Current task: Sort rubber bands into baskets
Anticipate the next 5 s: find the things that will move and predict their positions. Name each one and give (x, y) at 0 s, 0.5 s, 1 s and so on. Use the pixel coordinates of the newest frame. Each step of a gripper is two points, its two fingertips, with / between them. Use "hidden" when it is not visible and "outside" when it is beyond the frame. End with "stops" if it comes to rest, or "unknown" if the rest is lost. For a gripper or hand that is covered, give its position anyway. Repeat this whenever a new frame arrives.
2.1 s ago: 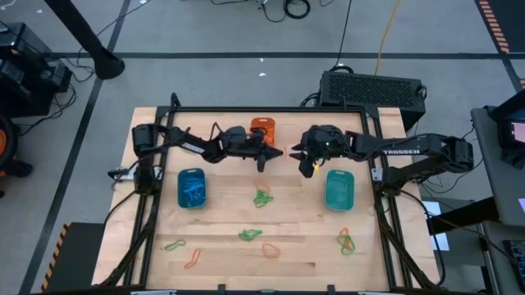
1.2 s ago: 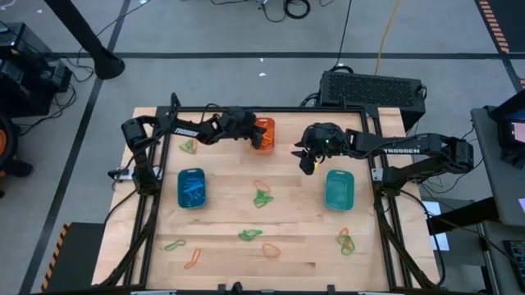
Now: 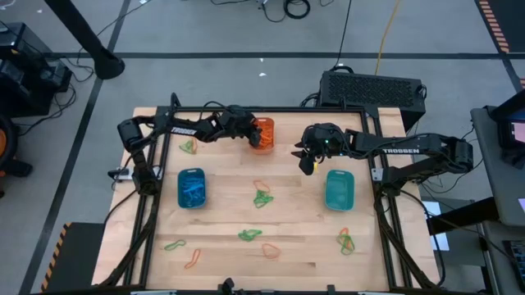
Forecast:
orange rubber band: (262, 187) (262, 187) (262, 187) (262, 187) hidden hidden hidden hidden hidden (262, 136) (262, 136)
robot's left gripper: (258, 126)/(262, 130) (267, 147)/(268, 153) (264, 179)/(263, 187) (261, 177)/(261, 184) (259, 179)/(259, 180) (261, 164)/(261, 164) (259, 133)/(259, 133) (260, 132)/(260, 132) (259, 132)/(260, 137) (257, 148)/(257, 156) (227, 203)/(227, 211)
robot's right gripper: (292, 153)/(294, 146) (290, 161)/(292, 154) (290, 185)/(289, 177) (290, 188)/(289, 180) (290, 188)/(289, 179) (290, 188)/(289, 179) (290, 185)/(289, 177) stops

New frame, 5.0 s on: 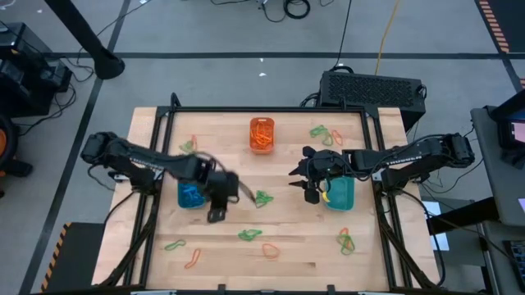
orange rubber band: (193, 259) (193, 259) (193, 259) hidden hidden hidden hidden hidden hidden (262, 134) (262, 134)
robot's left gripper: (227, 203)/(227, 211) (205, 239)/(207, 247) (197, 254)/(199, 262) (194, 256)/(195, 263) (195, 251)/(195, 251) (233, 205)/(233, 205) (252, 158)/(252, 158) (261, 132)/(261, 132) (261, 134)/(262, 134) (263, 131)/(264, 136) (268, 171)/(267, 177)
robot's right gripper: (289, 183)/(289, 175) (287, 187)/(287, 178) (287, 195)/(286, 186) (287, 195)/(286, 187) (287, 195)/(286, 187) (290, 196)/(289, 188) (295, 197)/(294, 189) (296, 174)/(297, 166) (296, 166)/(297, 158) stops

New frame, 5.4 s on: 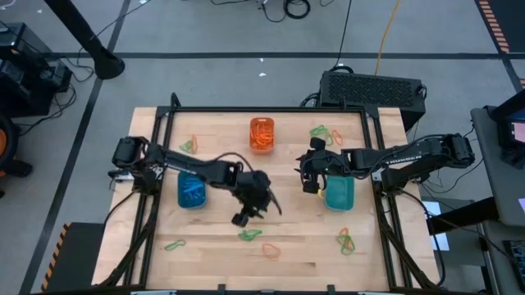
orange rubber band: (271, 251) (271, 251) (271, 251) hidden hidden hidden hidden hidden (262, 134) stops
robot's left gripper: (267, 211)/(263, 217) (275, 244)/(271, 250) (272, 240)/(269, 246) (269, 243)/(266, 249) (267, 246)/(267, 246) (272, 214)/(272, 214) (265, 164)/(265, 164) (259, 131)/(259, 131) (261, 128)/(261, 128) (260, 122)/(260, 126) (237, 125)/(239, 130)
robot's right gripper: (295, 168)/(296, 160) (295, 174)/(296, 166) (295, 181)/(296, 173) (295, 183)/(296, 175) (297, 209)/(294, 200) (292, 207)/(289, 199) (287, 174)/(289, 166) (281, 154)/(284, 147) (284, 140)/(288, 133) (285, 141)/(288, 134) (282, 148)/(285, 141)

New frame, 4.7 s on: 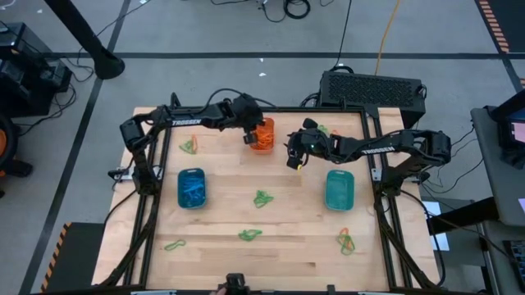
orange rubber band: (194, 143) (194, 143) (194, 143) (194, 143) (194, 143) (194, 144) (199, 138) hidden (258, 132) (265, 134) (264, 135)
robot's left gripper: (256, 117)/(257, 123) (223, 129)/(225, 134) (198, 135)/(201, 138) (189, 135)/(194, 138) (191, 136)/(195, 139) (193, 138)/(195, 139) (203, 134)/(203, 134) (236, 131)/(236, 131) (260, 128)/(260, 128) (266, 128)/(266, 128) (261, 126)/(263, 128)
robot's right gripper: (284, 143)/(287, 136) (280, 151)/(283, 144) (280, 153)/(282, 146) (279, 155)/(281, 147) (279, 156)/(281, 149) (278, 160)/(280, 153) (277, 163)/(279, 155) (277, 163)/(279, 155) (291, 152)/(293, 144) (313, 144)/(317, 137) (325, 137)/(328, 133)

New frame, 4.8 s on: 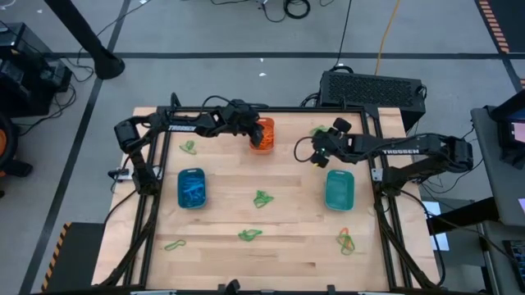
orange rubber band: hidden hidden hidden hidden hidden hidden hidden (299, 153) (298, 153) (296, 153) (287, 147)
robot's left gripper: (263, 127)/(264, 128) (258, 126)/(262, 130) (257, 120)/(260, 125) (254, 124)/(257, 129) (254, 124)/(257, 129) (272, 136)/(273, 141) (283, 141)/(285, 144) (289, 144)/(290, 148) (291, 149)/(292, 153) (291, 151)/(292, 154) (288, 146)/(288, 146)
robot's right gripper: (319, 140)/(323, 134) (335, 134)/(336, 133) (341, 137)/(345, 134) (338, 140)/(344, 136) (341, 139)/(341, 139) (327, 133)/(327, 133) (304, 144)/(304, 144) (302, 148)/(302, 148) stops

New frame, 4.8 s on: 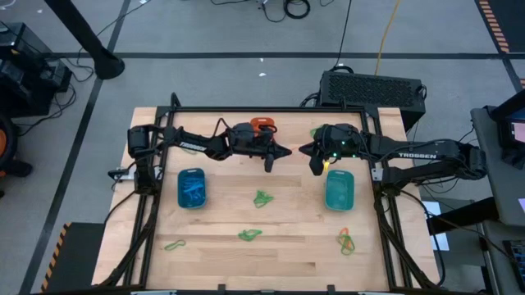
orange rubber band: (295, 153) (274, 138) (266, 133) stops
orange rubber band: (346, 238) (346, 238) (346, 238) (346, 238) (346, 238) (346, 238) (346, 238) (346, 238) (346, 238) (327, 227) (307, 195)
robot's left gripper: (291, 152)/(291, 152) (273, 134)/(273, 134) (258, 127)/(259, 127) (259, 130)/(260, 131) (255, 128)/(259, 135) (271, 146)/(272, 154) (273, 151)/(274, 160) (273, 152)/(274, 161) (274, 152)/(274, 161) (283, 167)/(281, 176) (294, 185)/(291, 193)
robot's right gripper: (299, 150)/(299, 149) (302, 155)/(303, 151) (302, 155)/(303, 151) (300, 158)/(302, 153) (299, 173)/(299, 168) (334, 220)/(336, 216) (349, 227)/(353, 225) (346, 228)/(350, 225) (344, 234)/(347, 232) (327, 224)/(327, 224) (309, 192)/(309, 192)

